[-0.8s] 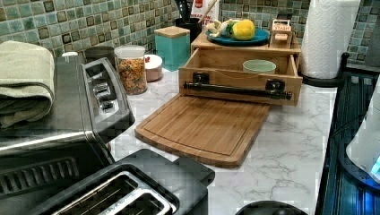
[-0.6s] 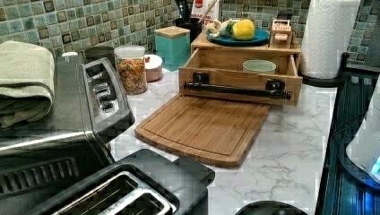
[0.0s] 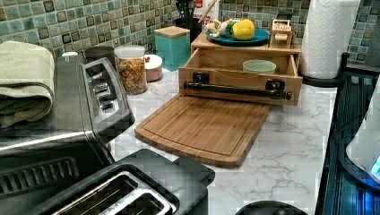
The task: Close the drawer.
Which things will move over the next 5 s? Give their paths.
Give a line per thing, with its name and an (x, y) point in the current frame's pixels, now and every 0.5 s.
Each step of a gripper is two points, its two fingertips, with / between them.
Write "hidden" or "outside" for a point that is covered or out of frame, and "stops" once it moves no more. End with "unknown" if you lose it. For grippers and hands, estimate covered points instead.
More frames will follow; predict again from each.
wooden drawer with black handle: (240, 76) (240, 76) (240, 76) (240, 76) (240, 76) (240, 76) (240, 76) (240, 75) (241, 73) (243, 68) (244, 63)
black robot gripper: (188, 26)/(186, 24) (193, 43)/(192, 41) (198, 58)/(197, 55) (204, 76)/(204, 73) (222, 100)/(222, 96) (227, 113)/(227, 109) (230, 113)/(230, 109) (233, 112)/(233, 109) (234, 108)/(234, 105) (234, 100)/(235, 96) (235, 90)/(236, 87)

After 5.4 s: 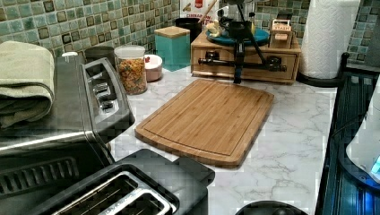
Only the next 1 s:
black robot gripper: (237, 83)/(237, 80) (232, 82)/(232, 79) (227, 80)/(227, 77)

